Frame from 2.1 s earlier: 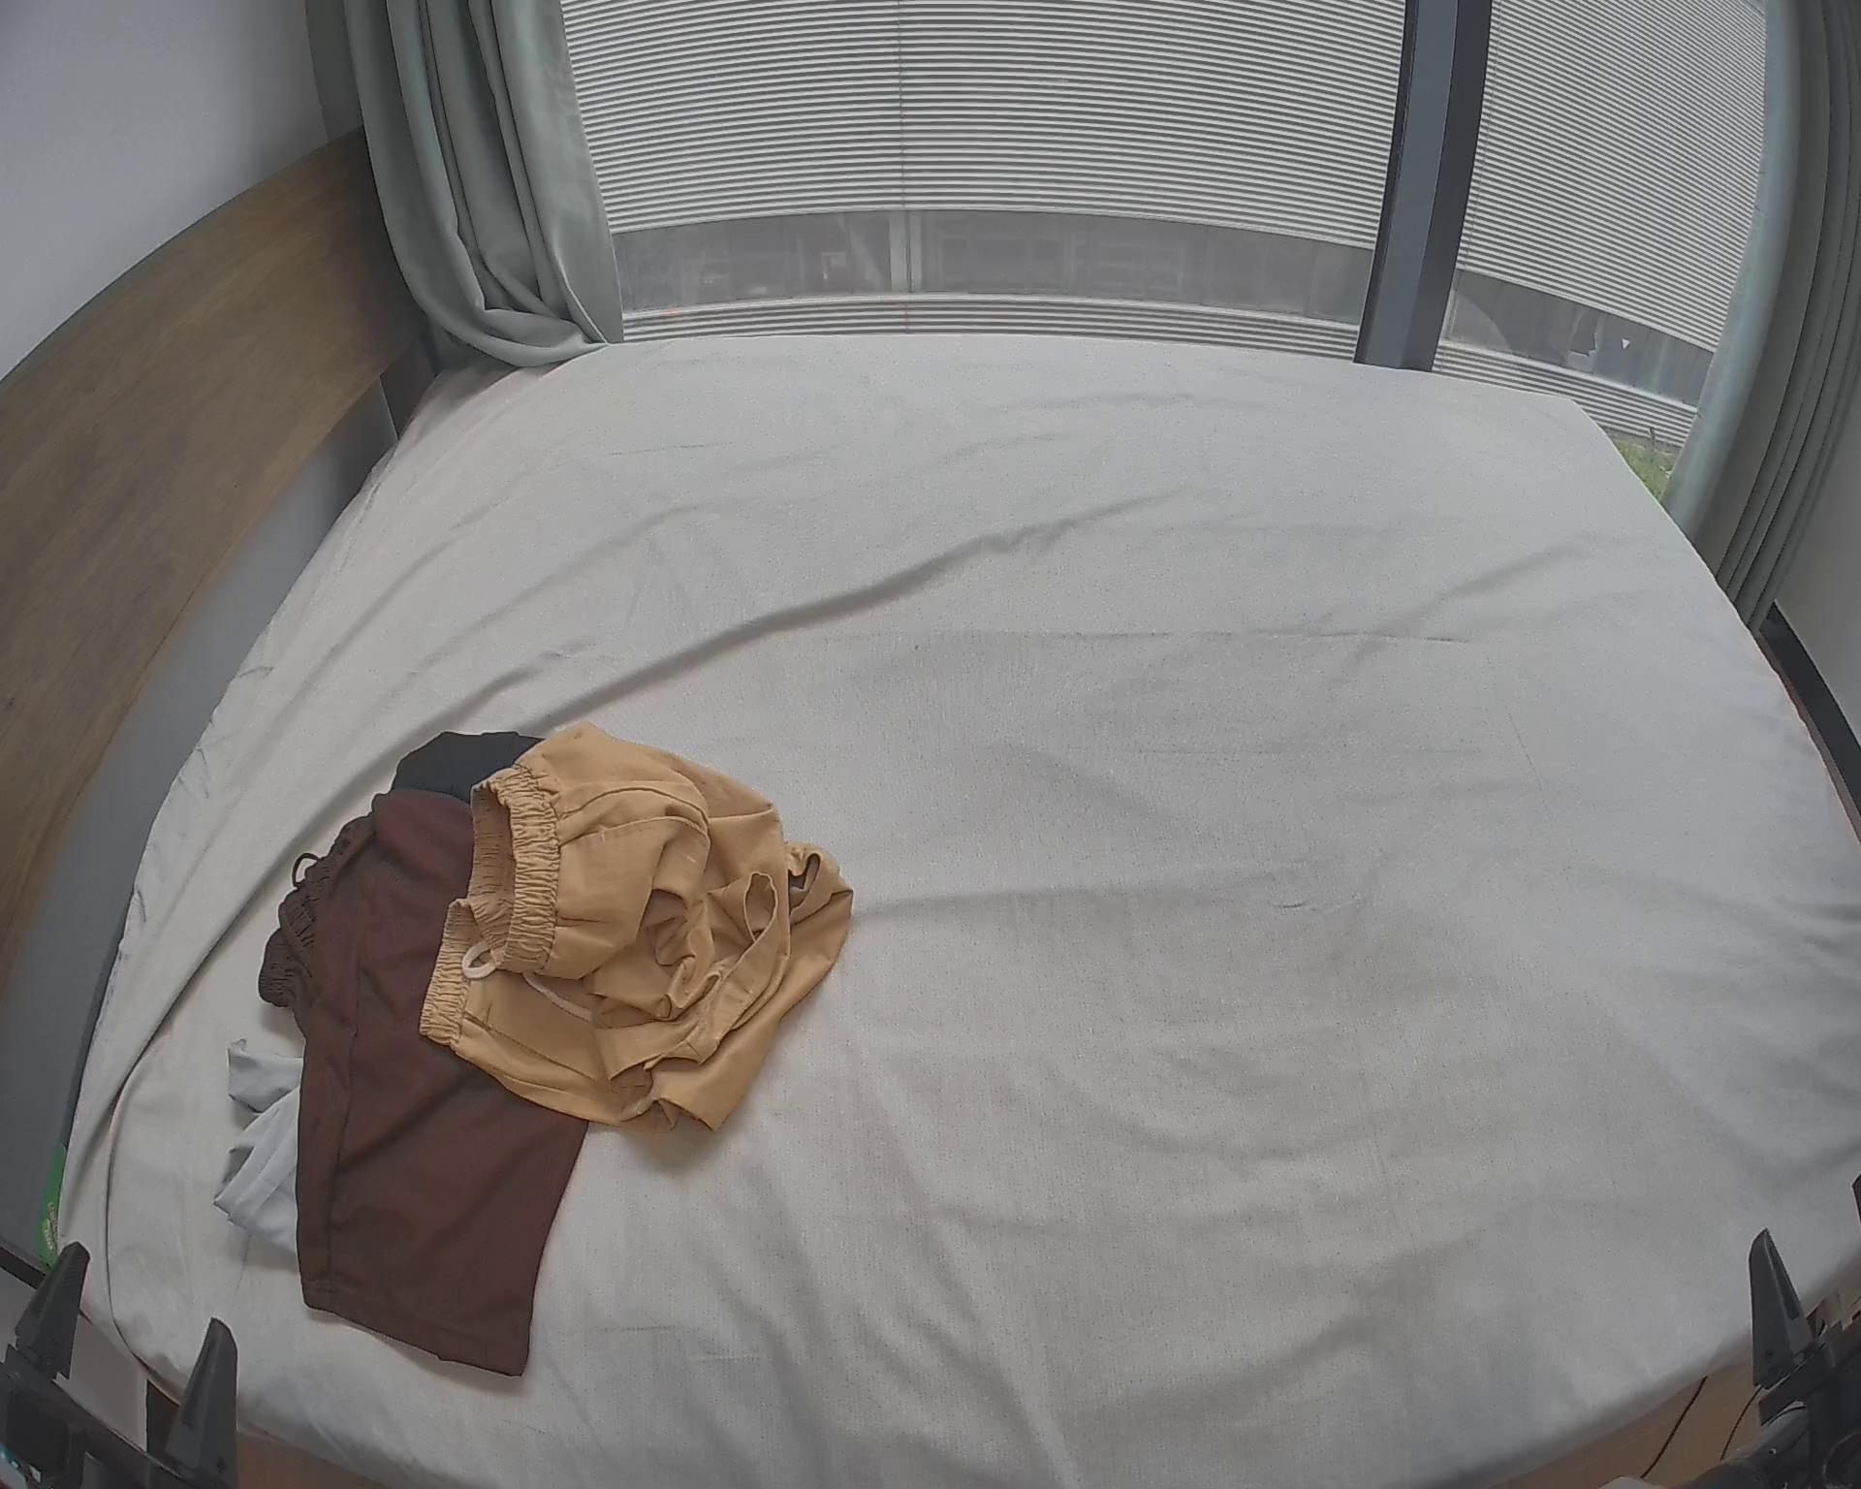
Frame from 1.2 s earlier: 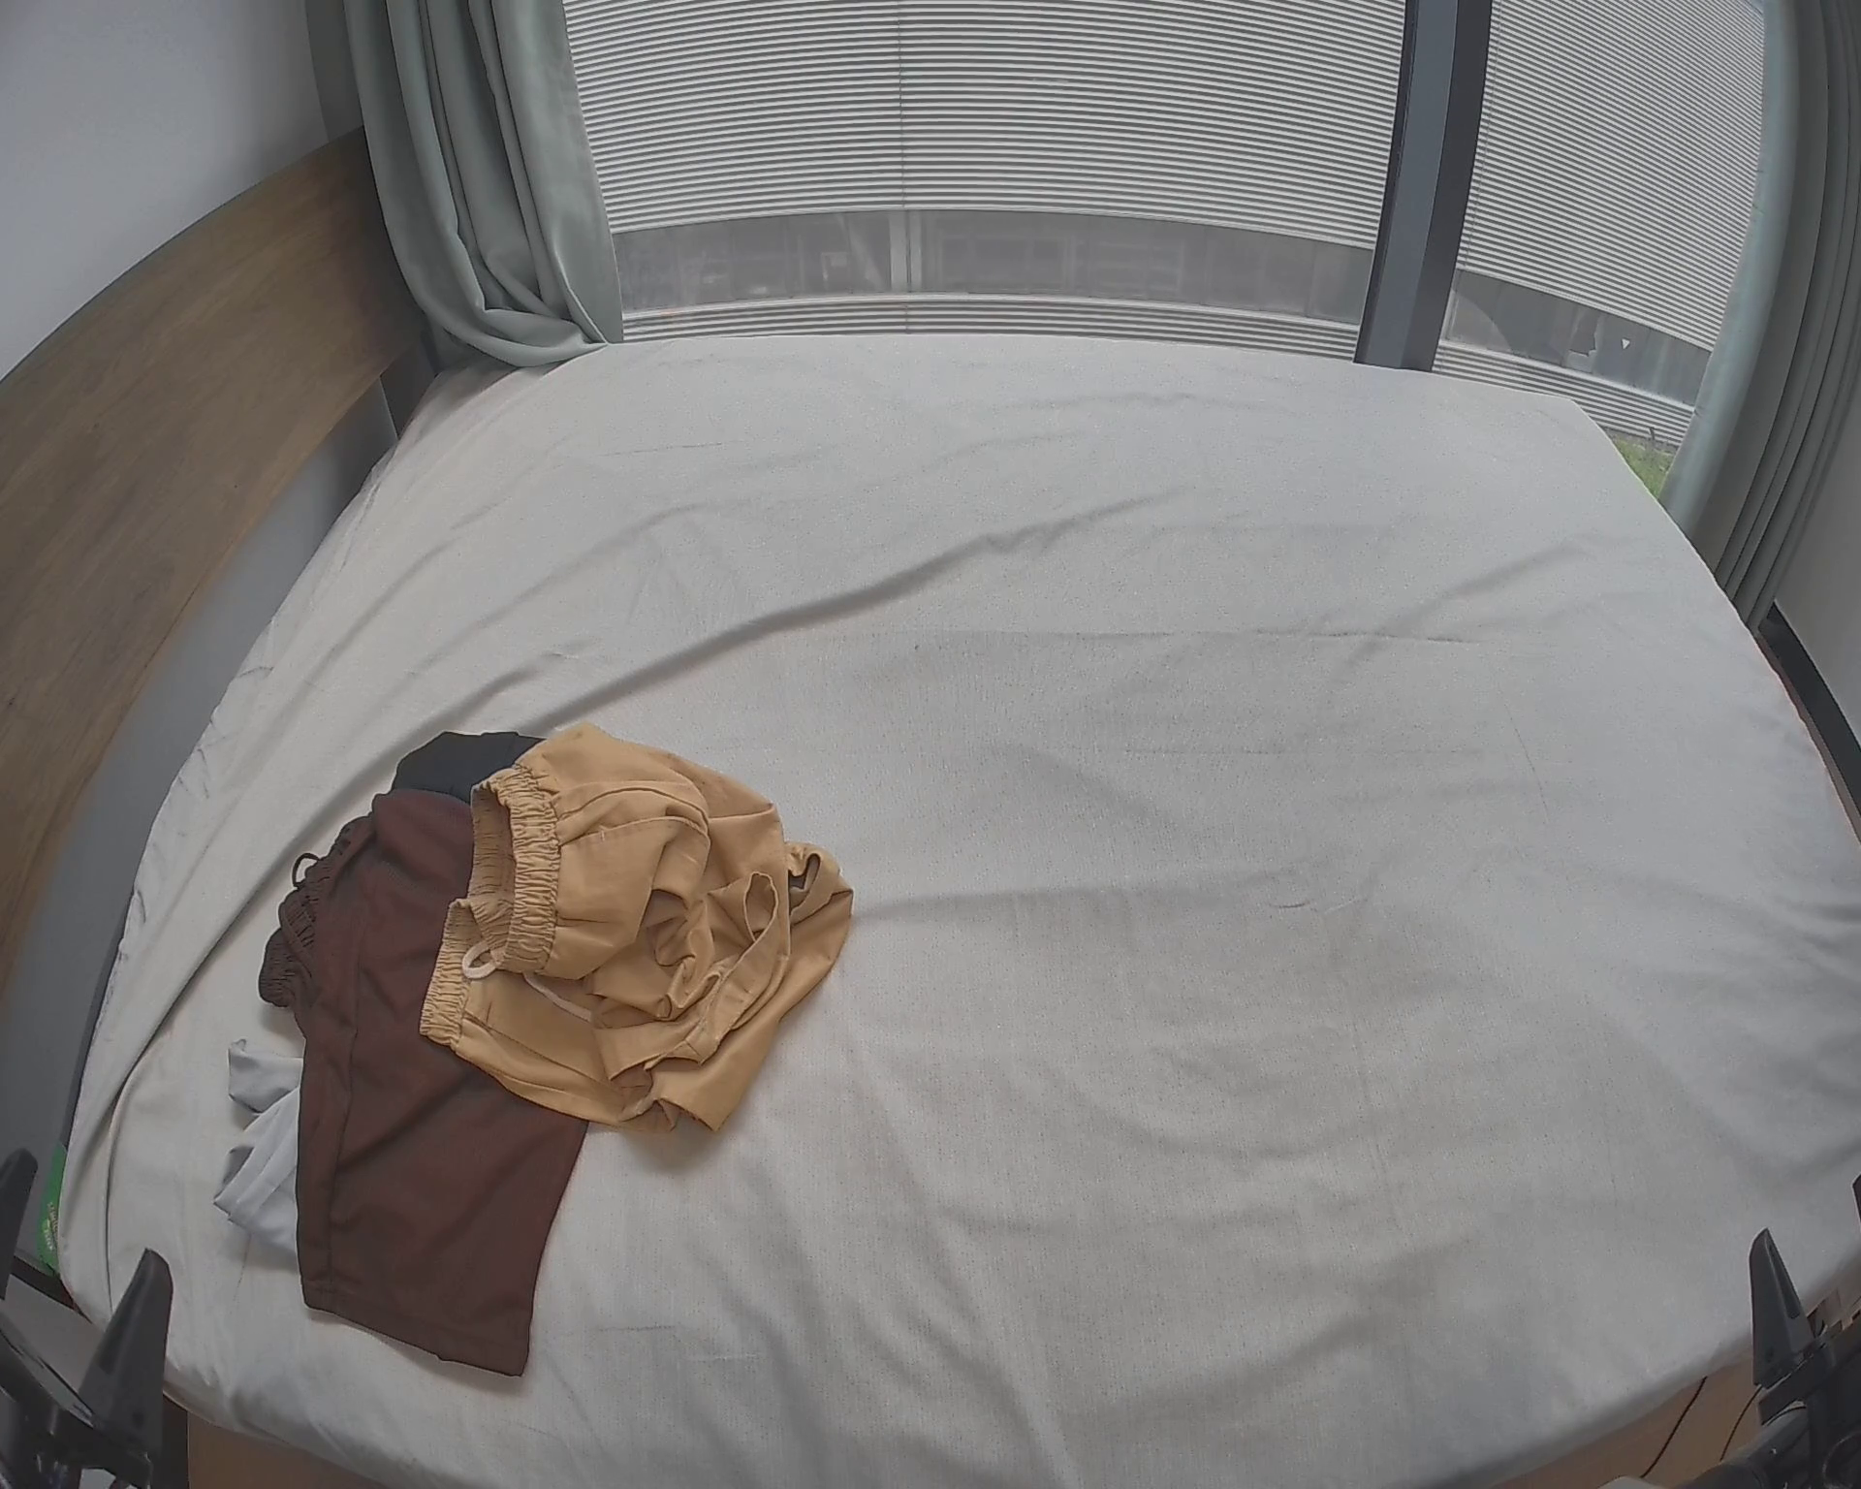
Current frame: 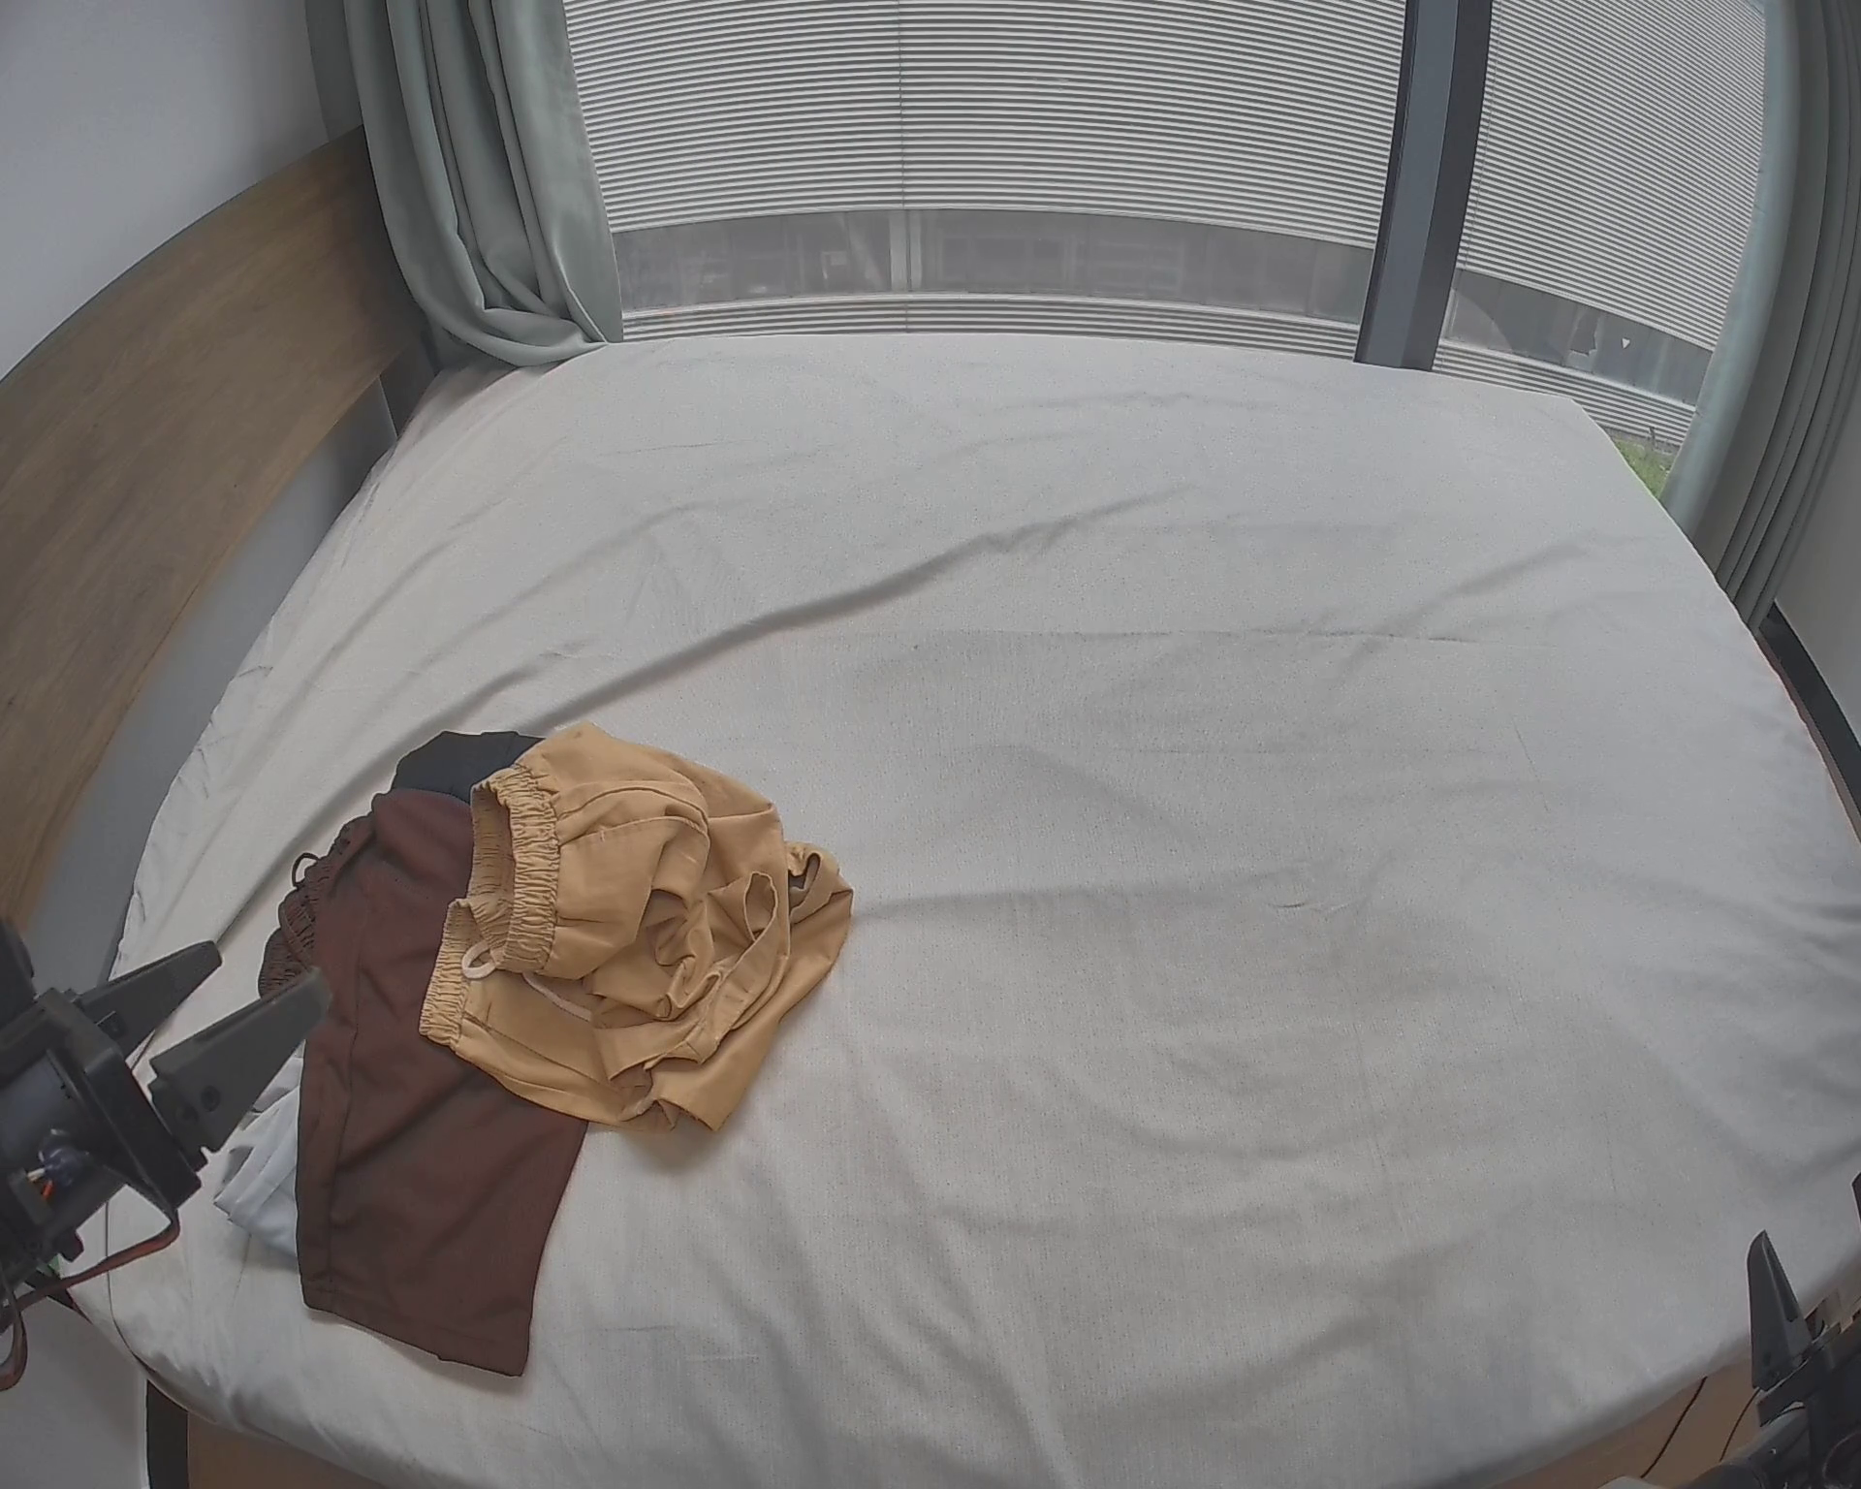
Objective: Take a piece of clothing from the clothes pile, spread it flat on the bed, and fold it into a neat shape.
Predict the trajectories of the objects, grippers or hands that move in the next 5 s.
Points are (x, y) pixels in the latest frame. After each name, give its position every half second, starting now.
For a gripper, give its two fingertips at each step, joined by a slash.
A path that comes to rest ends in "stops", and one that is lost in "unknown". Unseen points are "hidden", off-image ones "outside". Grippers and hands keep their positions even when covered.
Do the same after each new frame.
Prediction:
robot's left gripper: (220, 940)/(319, 972) (313, 917)/(403, 924) (393, 879)/(482, 872) (463, 855)/(548, 832) (506, 854)/(591, 830) (555, 836)/(635, 803) (568, 823)/(645, 792) (602, 832)/(607, 830) (604, 803)/(608, 800) (607, 798)/(611, 795) (668, 777)/(673, 772)

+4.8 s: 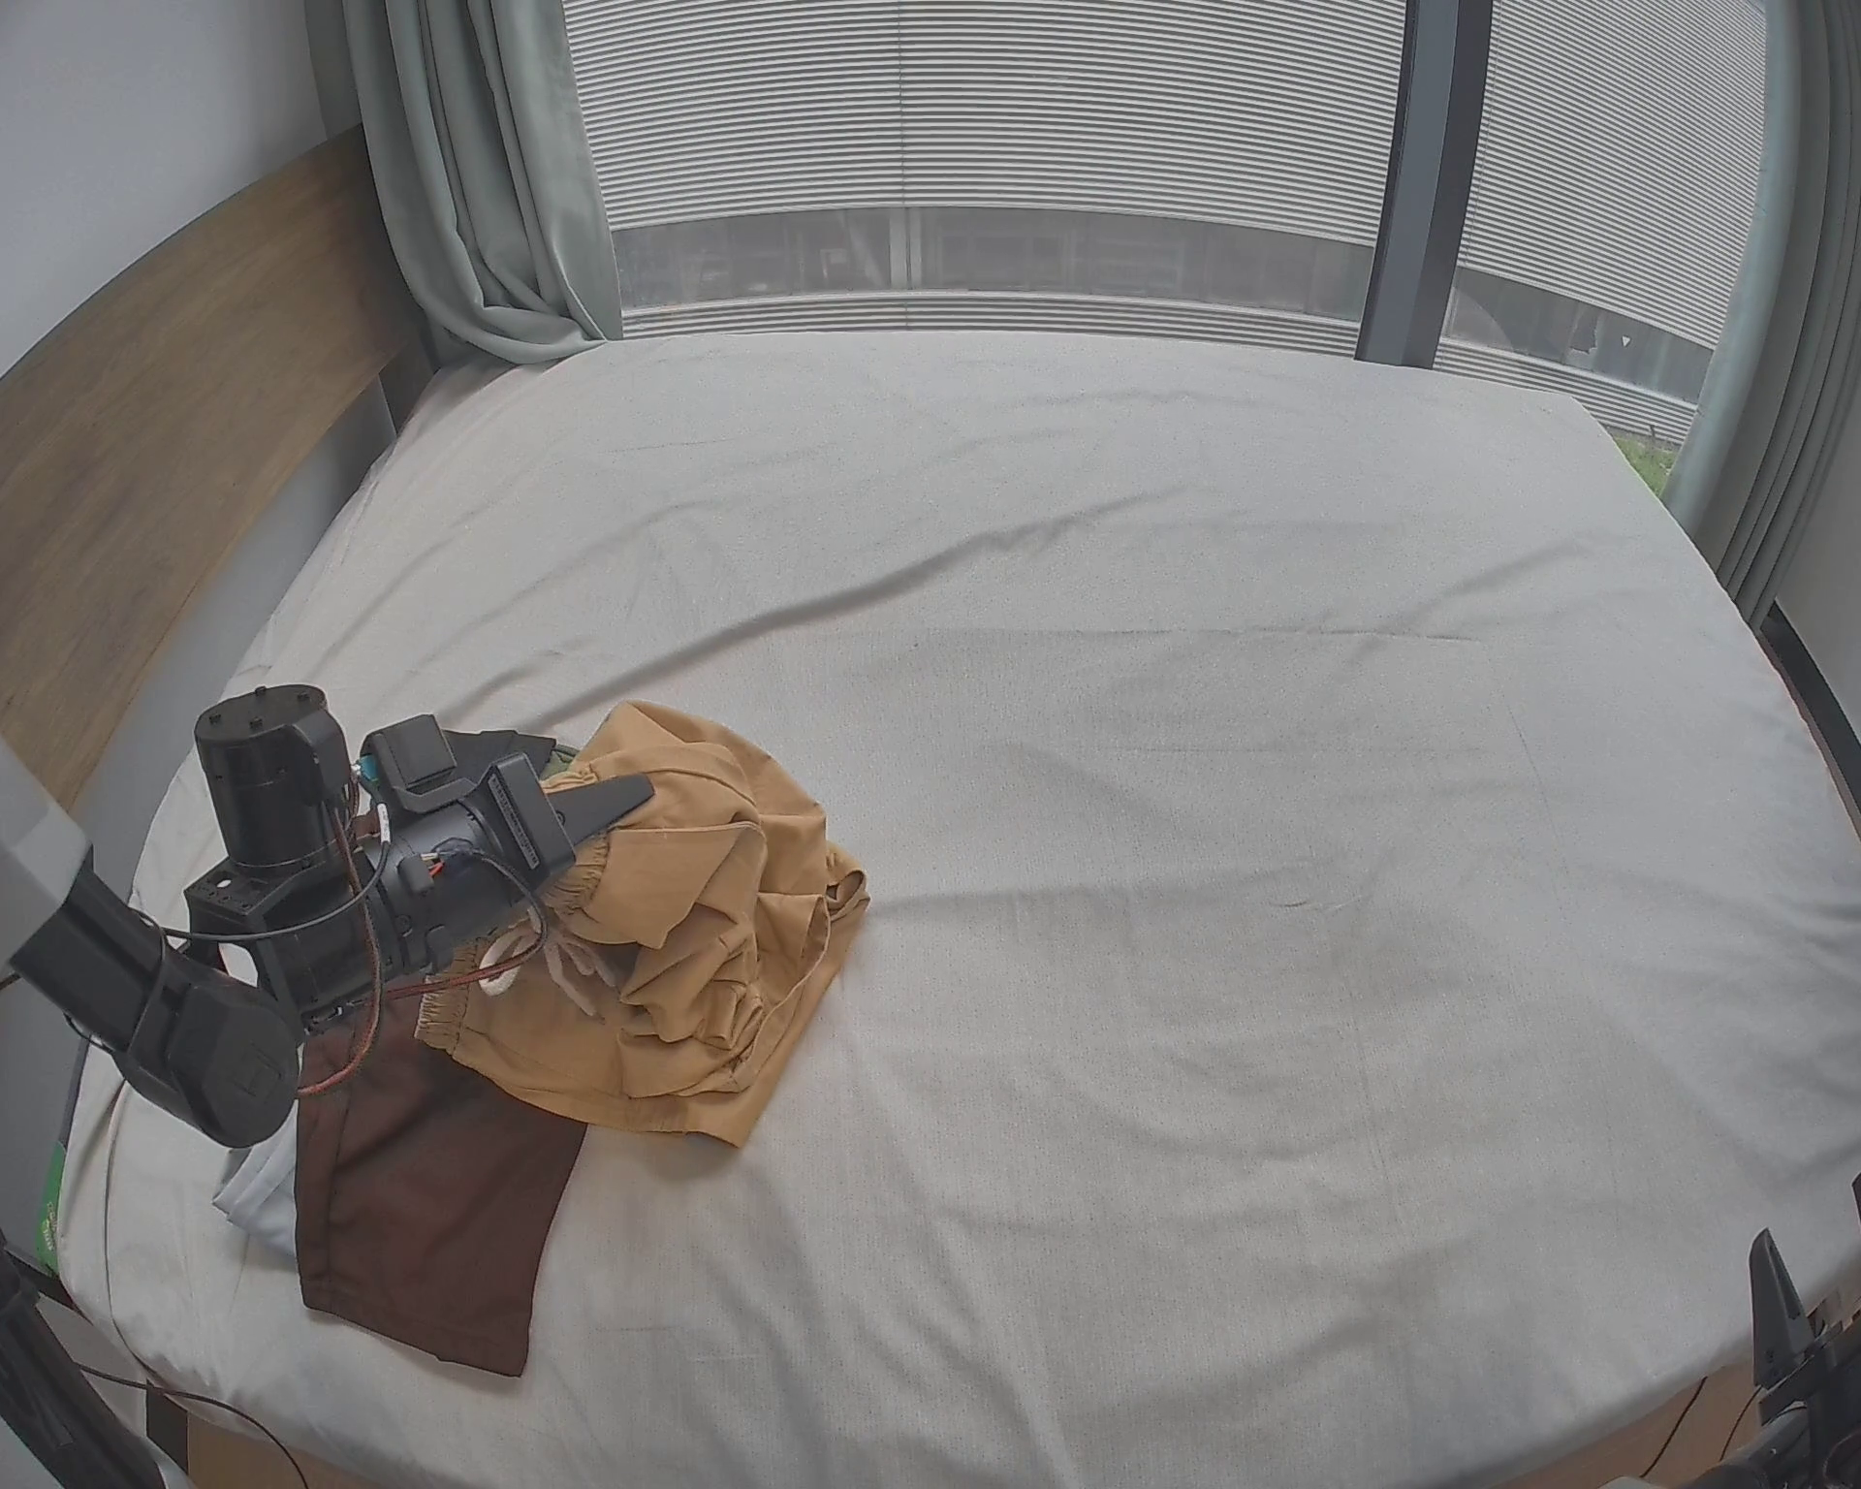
tan drawstring shorts: (660, 928) (694, 933) (759, 941) (848, 931) (933, 919) (1015, 963) (1114, 951) (1265, 963) (1168, 965) (1072, 968) (1008, 996)
robot's left gripper: (645, 785)/(650, 781) (716, 742)/(721, 736) (765, 683)/(769, 676) (832, 625)/(837, 616) (963, 566)/(967, 554) (1088, 582)/(1093, 570) (1269, 512)/(1274, 499) (1500, 393)/(1505, 377) (1453, 313)/(1456, 296) (1102, 616)/(1105, 604) (888, 721)/(890, 712)

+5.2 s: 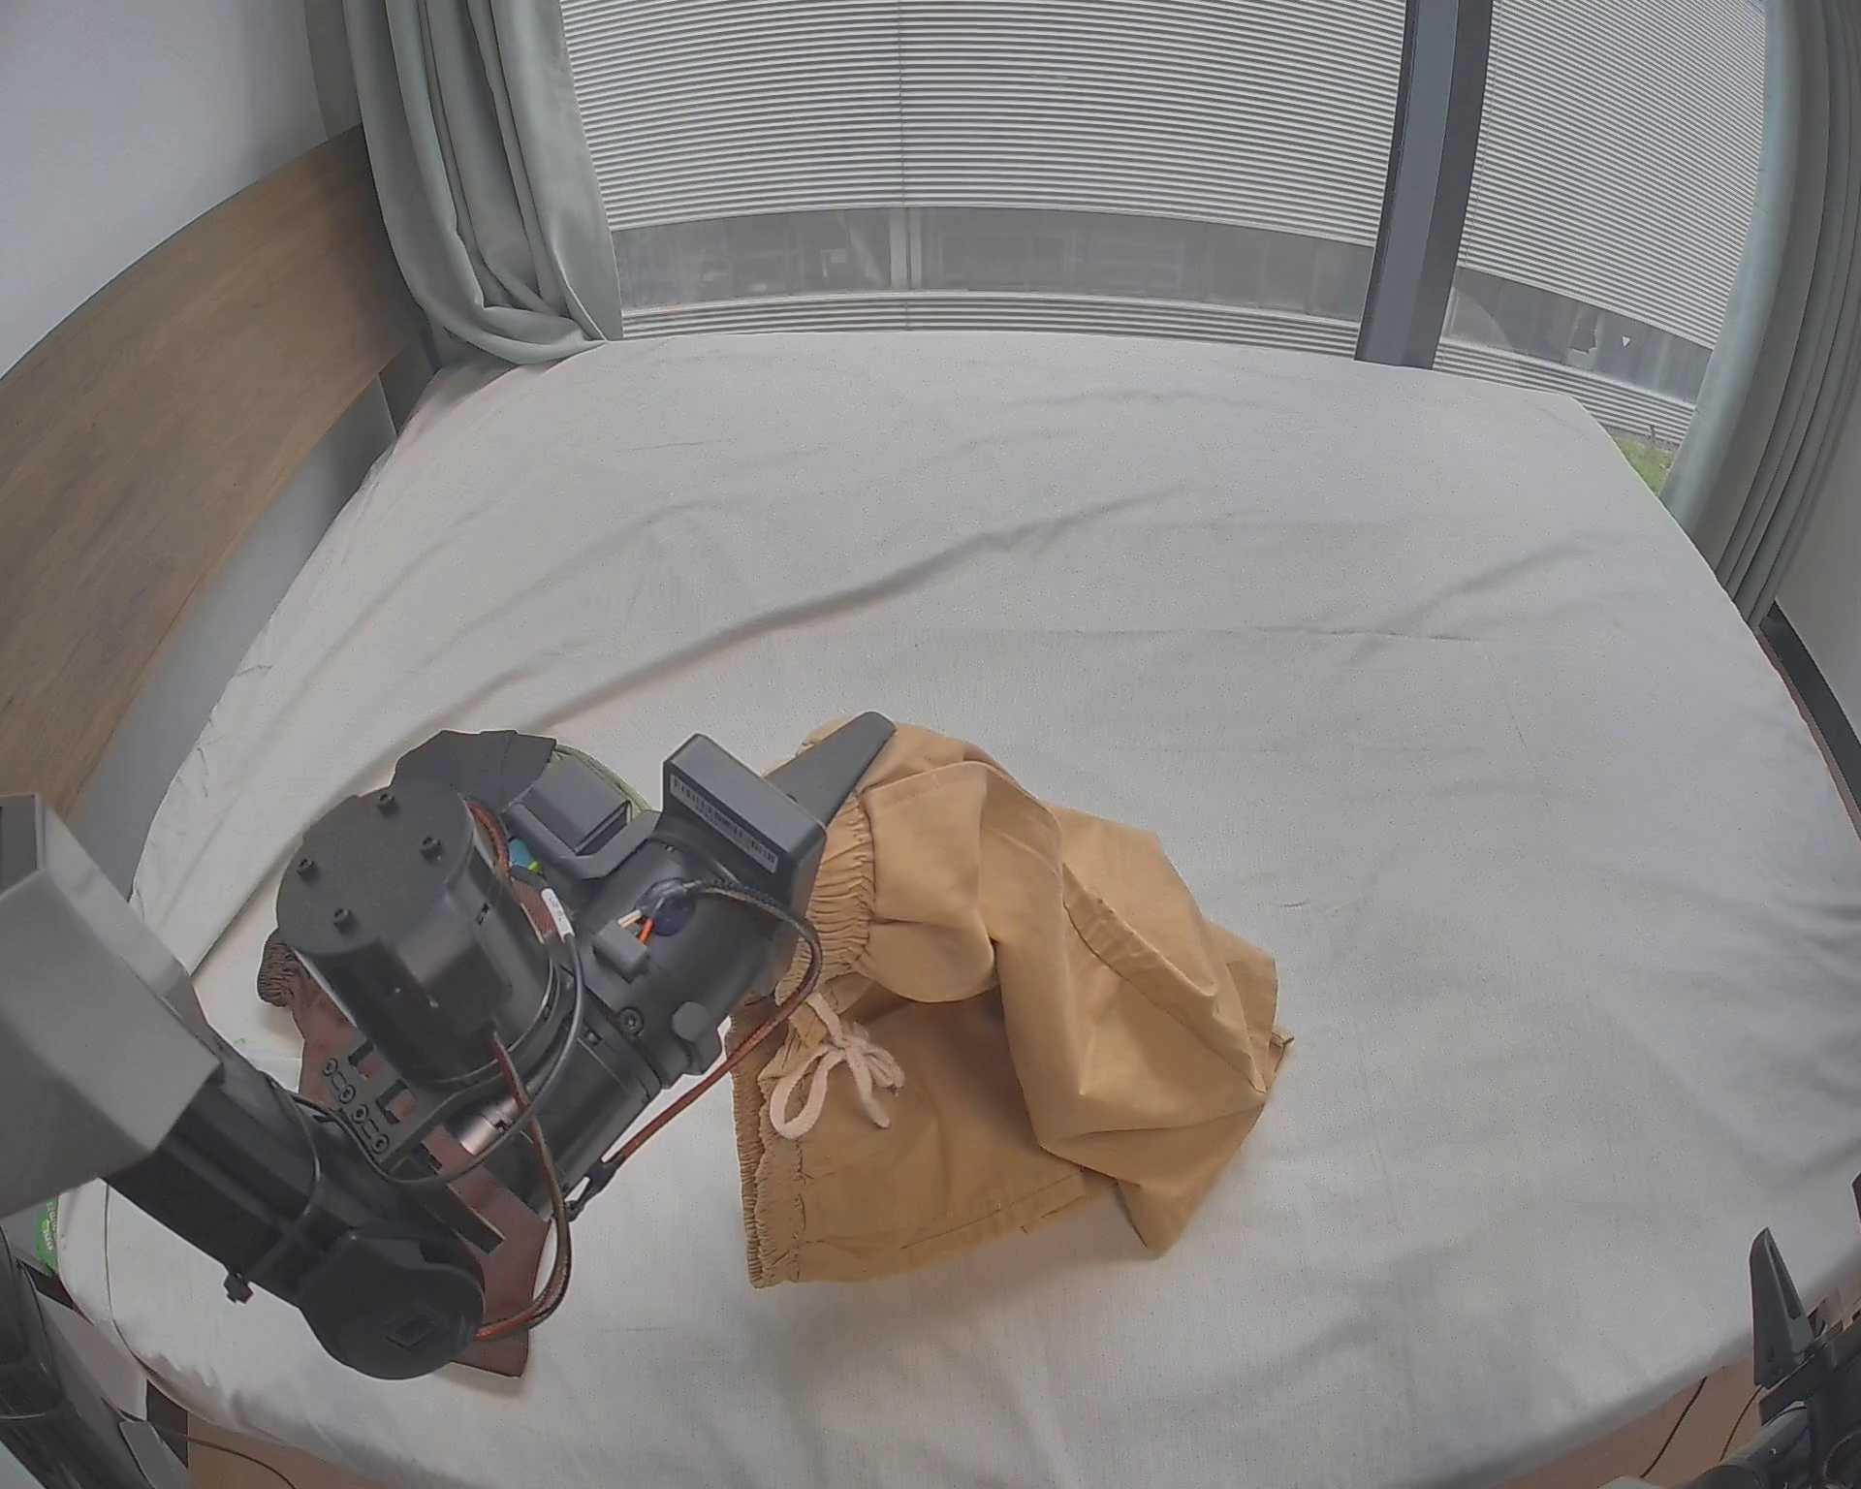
tan drawstring shorts: (986, 1009) (968, 1029) (950, 1040) (939, 1049) stops
robot's left gripper: (874, 734)/(877, 725) (839, 819)/(843, 813) (730, 848)/(735, 844) (675, 868)/(680, 865) stops
robot's right gripper: (1770, 1225)/outside (1770, 1225)/outside (1769, 1225)/outside (1765, 1231)/(1859, 1172) (1764, 1231)/(1859, 1171) outside (1845, 894)/(1848, 892) (1720, 729)/(1730, 764) (1602, 639)/(1627, 700) (1442, 793)/(1499, 830) (1357, 902)/(1419, 939)

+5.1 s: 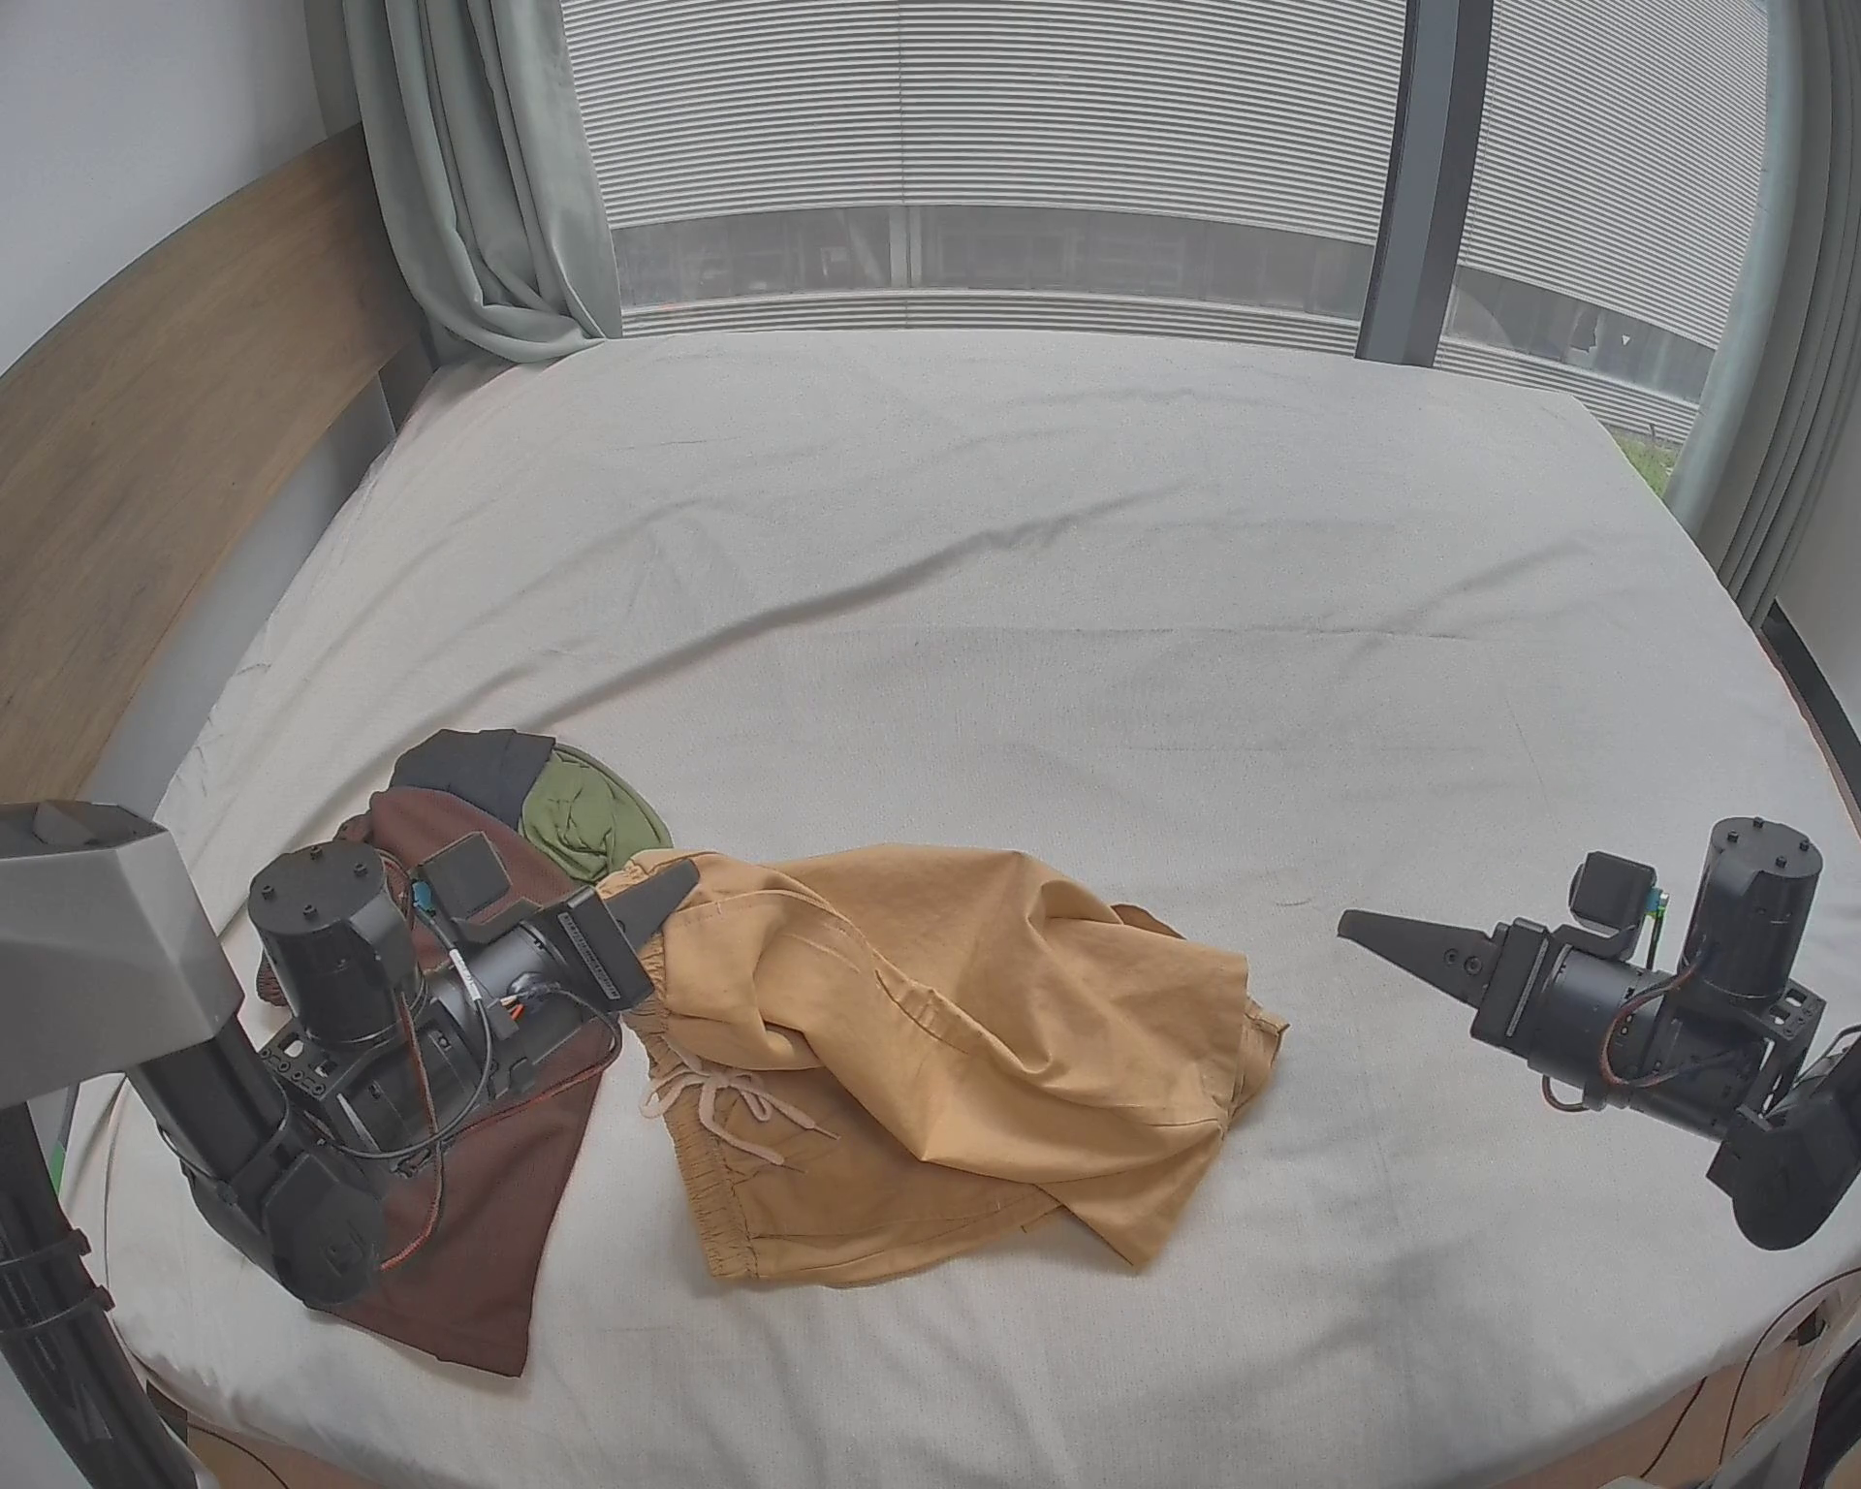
robot's left gripper: (682, 869)/(688, 867) (665, 870)/(670, 868) (662, 874)/(667, 872) (658, 869)/(663, 867) (655, 865)/(660, 863) (655, 862)/(660, 860) stops
robot's right gripper: (1346, 918)/(1410, 954) (1288, 983)/(1356, 1016) (1232, 1040)/(1304, 1066) (1184, 1097)/(1262, 1122) (1146, 1099)/(1223, 1127) (1120, 1085)/(1193, 1123) (1149, 1054)/(1216, 1095) (1145, 1095)/(1204, 1130) (1121, 1066)/(1179, 1099) (1068, 1111)/(1133, 1136) (1088, 1133)/(1107, 1138)

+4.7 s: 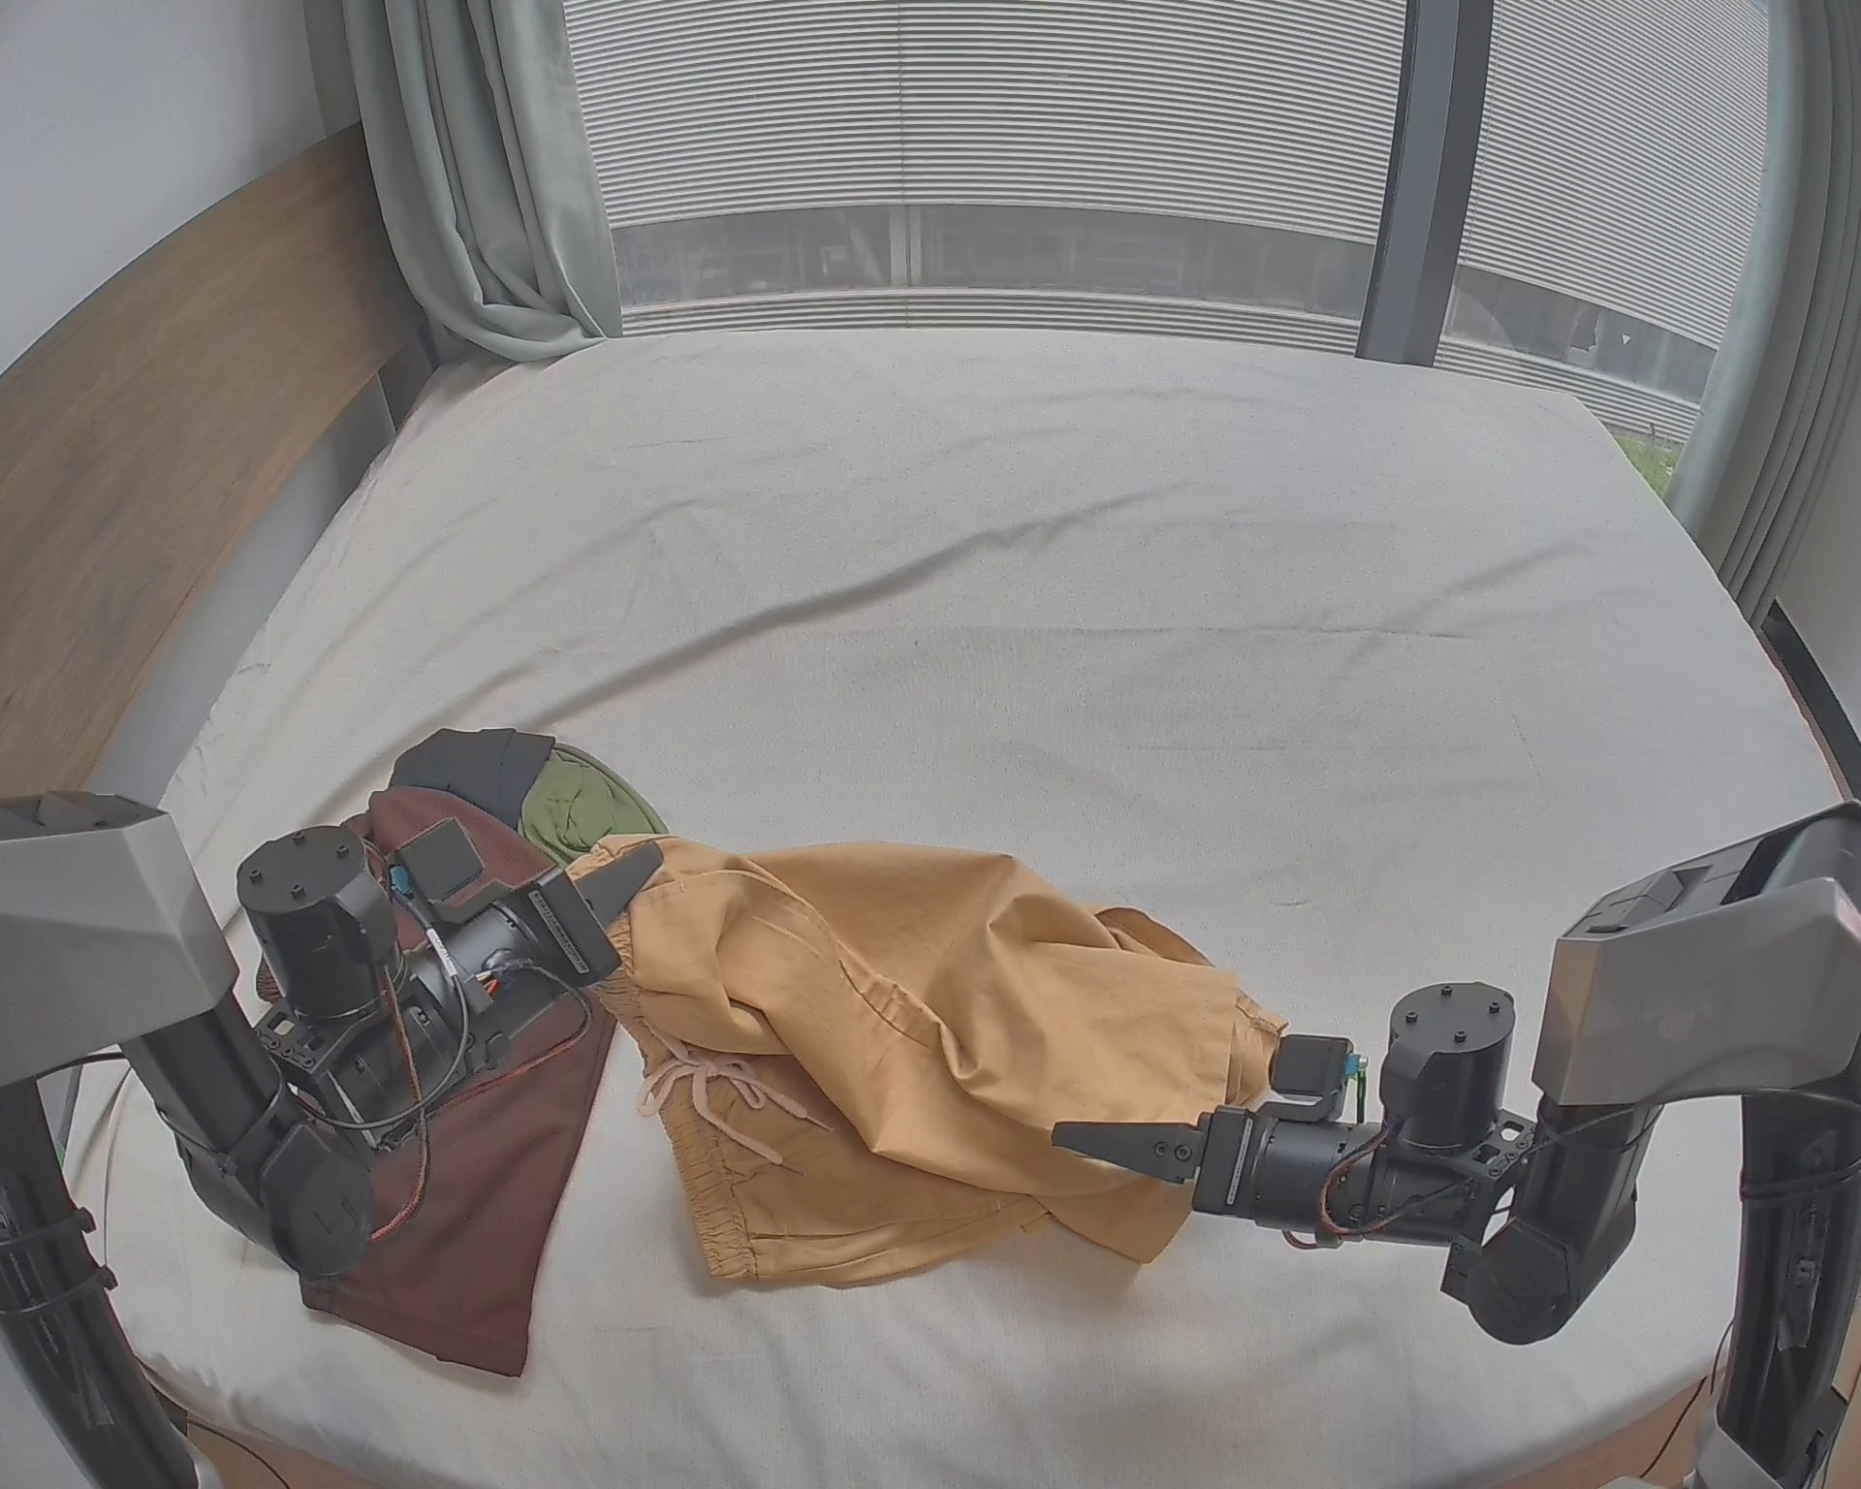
tan drawstring shorts: (930, 1053) (930, 1050) (930, 1048) (930, 1050) (930, 1052) (930, 1053) (930, 1051) (928, 1040) (930, 1029) (935, 1024) (941, 1008)
robot's left gripper: (648, 852)/(653, 849) (649, 852)/(654, 850) (650, 844)/(655, 842) (650, 845)/(656, 843) (649, 846)/(655, 843) (650, 846)/(655, 844) (650, 844)/(655, 842) (648, 829)/(653, 827) (643, 809)/(649, 808) (648, 824)/(654, 825) (632, 788)/(638, 790)
robot's right gripper: (1060, 1125)/(1129, 1142) (1105, 1133)/(1108, 1134) (1172, 1090)/(1175, 1091) (1154, 1117)/(1176, 1122) (1087, 1156)/(1154, 1162) (1094, 1162)/(1134, 1164) (1122, 1161)/(1125, 1161) (1201, 1067)/(1204, 1067) (1281, 972)/(1283, 972) (1313, 917)/(1315, 918) (1338, 859)/(1340, 860)

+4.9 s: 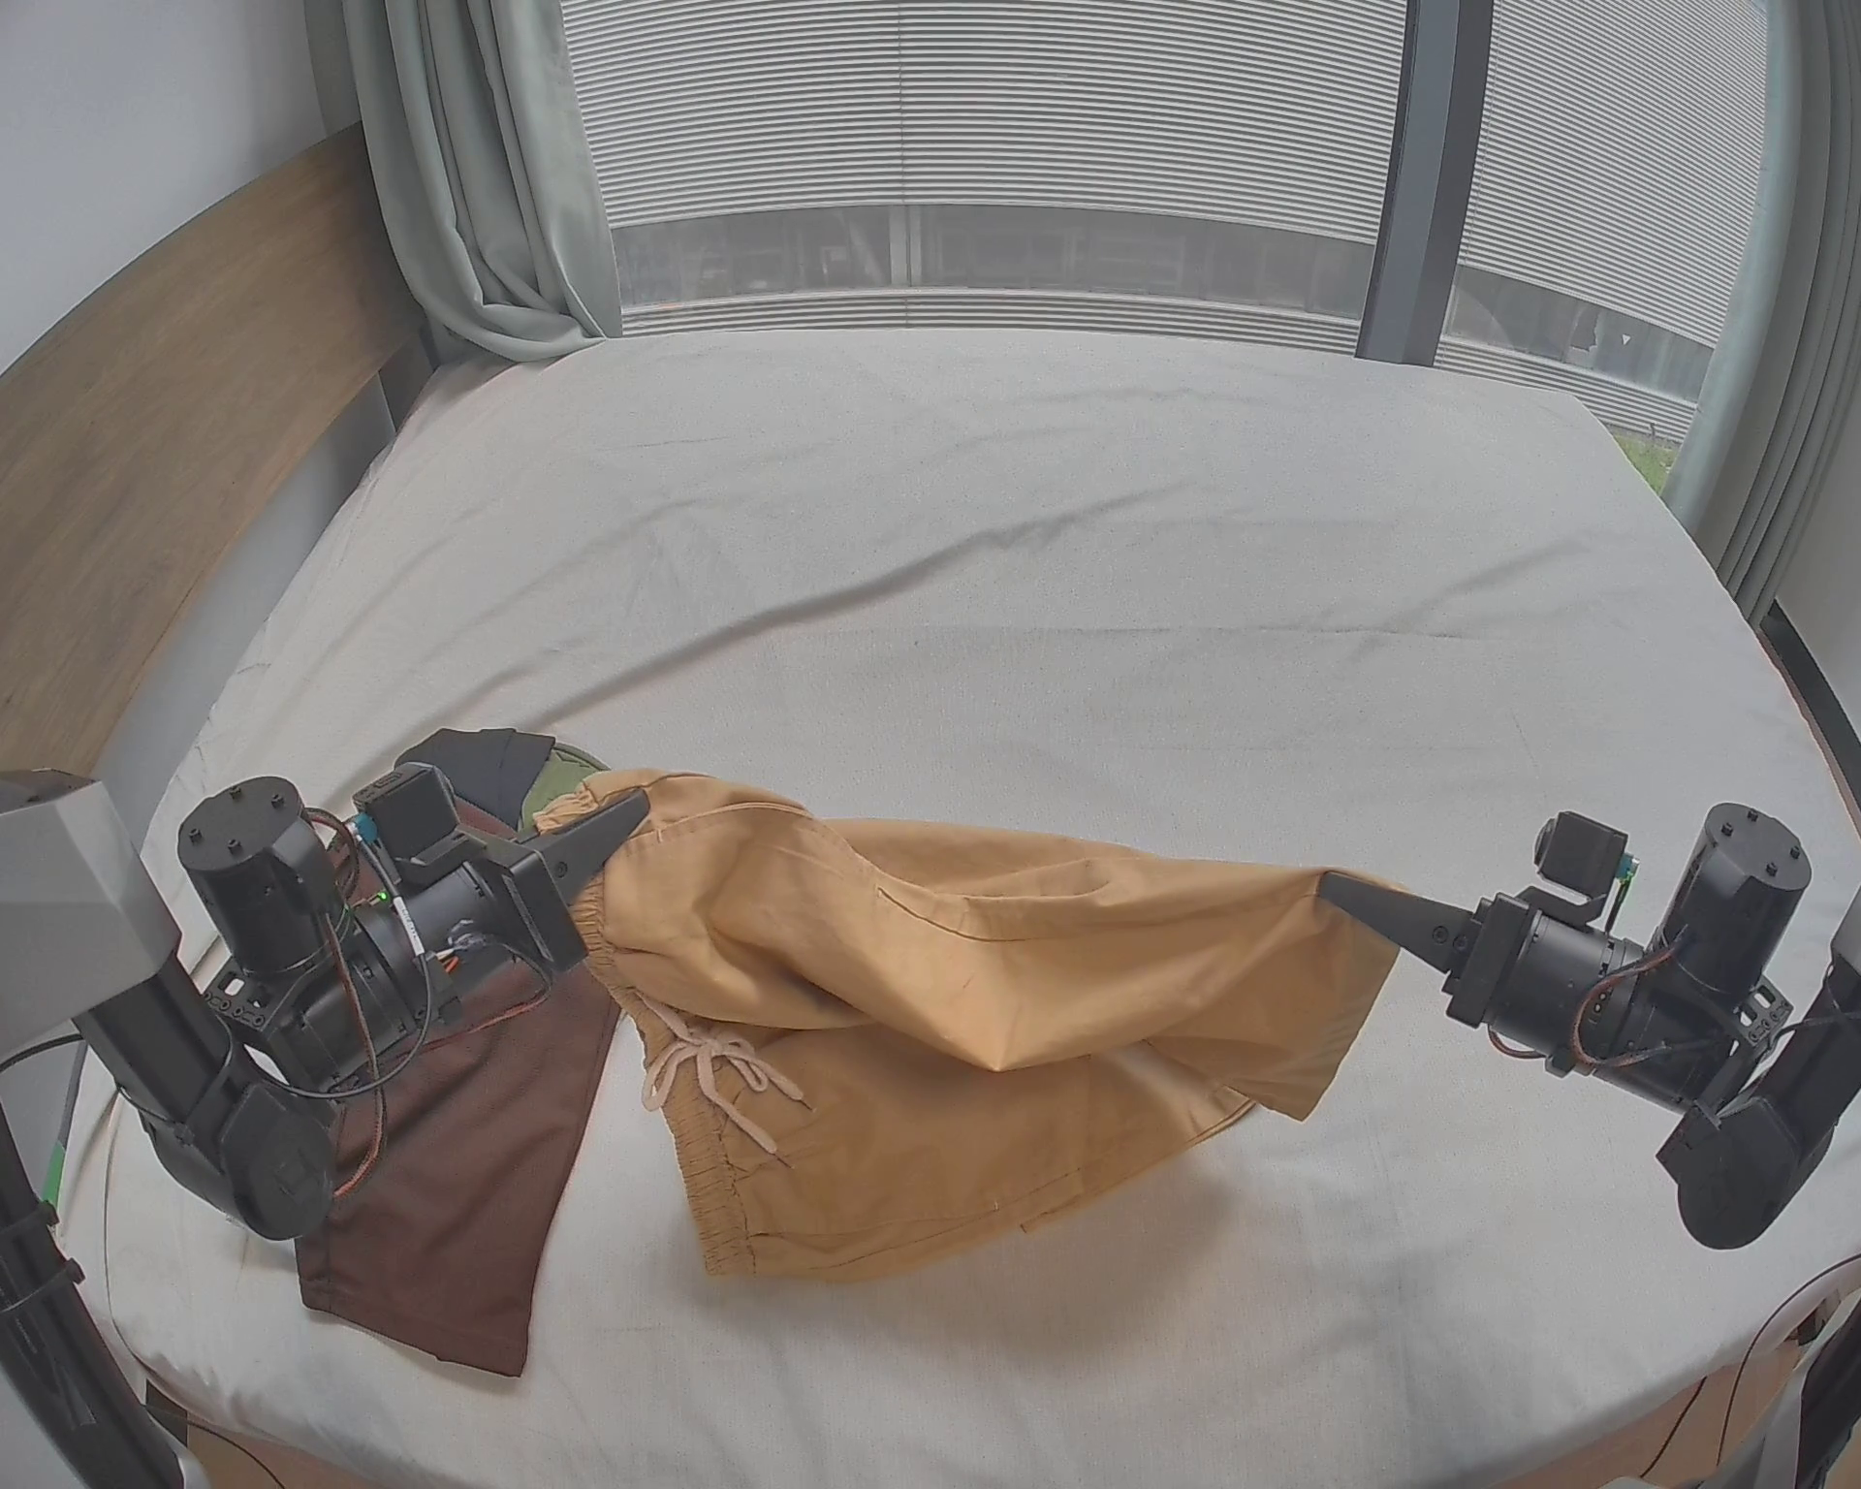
tan drawstring shorts: (939, 1015) (948, 980) (959, 971) (971, 961) (980, 954) (977, 954) (971, 948) (971, 928) (969, 915) stops
robot's left gripper: (634, 794)/(640, 795) (605, 773)/(611, 773) (605, 779)/(610, 780) (604, 773)/(609, 774) (596, 771)/(602, 772) (596, 771)/(602, 772) (591, 757)/(597, 758) (612, 717)/(618, 717) (632, 694)/(638, 694) (639, 671)/(644, 670) (648, 672)/(653, 671)
robot's right gripper: (1332, 871)/(1334, 871) (1374, 805)/(1376, 806) (1395, 779)/(1397, 780) (1417, 762)/(1418, 763) (1430, 753)/(1432, 755) (1424, 757)/(1425, 759) (1400, 752)/(1402, 753) (1376, 691)/(1378, 692) (1349, 675)/(1351, 676) (1321, 661)/(1323, 662) (1304, 661)/(1307, 662)

